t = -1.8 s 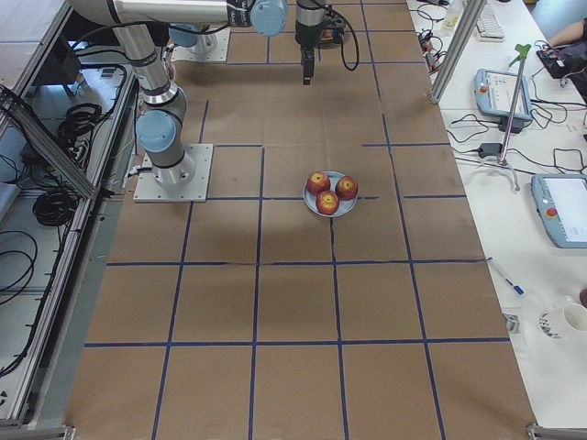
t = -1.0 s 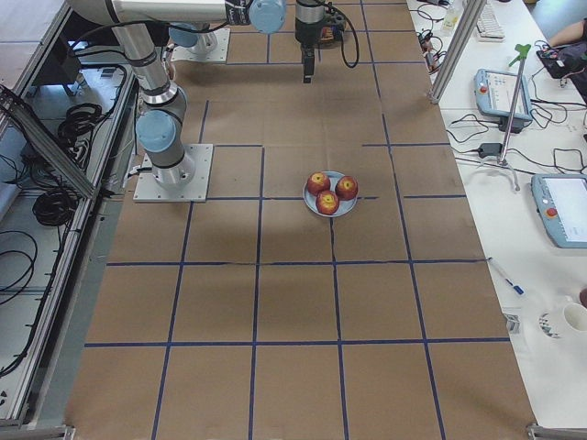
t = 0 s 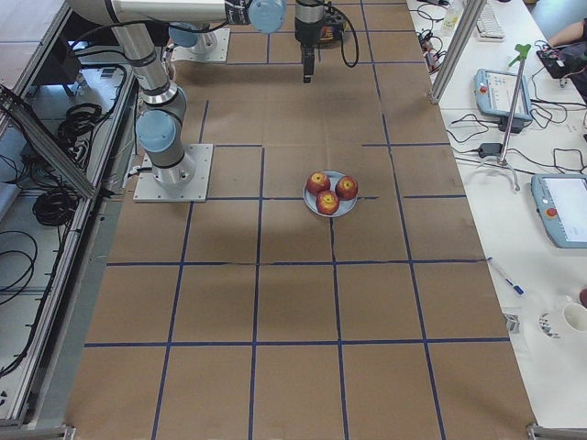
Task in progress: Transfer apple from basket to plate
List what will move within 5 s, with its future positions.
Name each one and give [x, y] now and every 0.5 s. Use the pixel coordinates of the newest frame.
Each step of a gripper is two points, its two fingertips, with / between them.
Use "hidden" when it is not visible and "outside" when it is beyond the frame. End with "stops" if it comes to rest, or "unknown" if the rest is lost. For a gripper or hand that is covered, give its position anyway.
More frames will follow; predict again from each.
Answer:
robot's left gripper: outside outside outside outside outside/[314, 12] [318, 12]/[312, 23] [322, 18]/[315, 29] [327, 21]/[320, 31] [326, 26]/[318, 36] [324, 32]/[316, 40] [324, 31]/[319, 36]

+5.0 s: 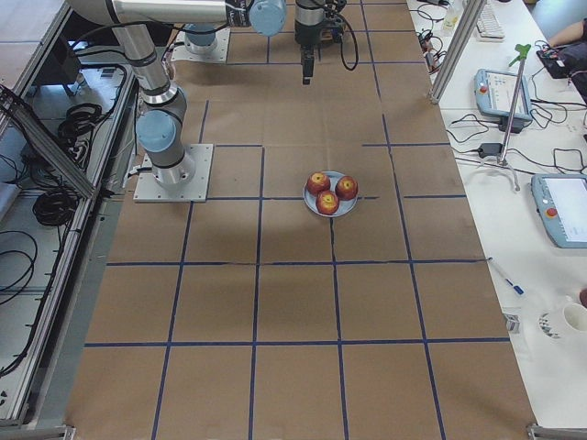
red-yellow apple: hidden hidden hidden [333, 79] [331, 83] [329, 87] [327, 91] stops
robot's left gripper: [325, 30]/[320, 36] [336, 27]/[332, 34] [335, 53]/[333, 60] [334, 80]/[333, 88] [332, 89]/[330, 97] [330, 93]/[328, 101] [329, 94]/[327, 102] [328, 93]/[325, 102] [329, 84]/[326, 98] [338, 43]/[335, 57] outside

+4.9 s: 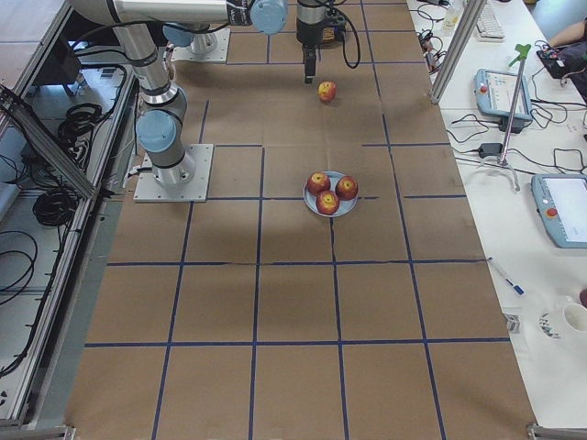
red-yellow apple: [327, 92] [327, 92] [327, 92] [327, 92] [327, 92] [327, 92] [327, 92] [327, 92] [331, 85] [337, 85] [341, 106]
robot's left gripper: outside/[326, 5] outside outside outside outside outside stops
robot's right gripper: [307, 64]/[308, 82] [313, 61]/[315, 79] [326, 53]/[328, 70] [336, 53]/[336, 68] [335, 63]/[336, 78] [332, 74]/[335, 89] [327, 87]/[330, 101] [329, 88]/[332, 101] [335, 87]/[336, 96] [341, 72]/[342, 81] [347, 80]/[348, 91]

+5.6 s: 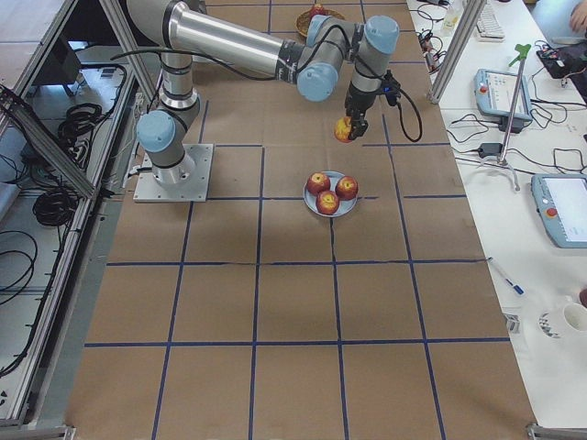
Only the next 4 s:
red-yellow apple: [345, 130] [340, 151] [335, 171] [333, 178] stops
robot's right gripper: [348, 125]/[351, 138] [342, 158]/[346, 172] [337, 170]/[341, 184] [333, 173]/[337, 187] [334, 167]/[341, 188] [342, 145]/[348, 167] [322, 89]/[323, 109] [307, 65]/[307, 84] [306, 64]/[306, 83]

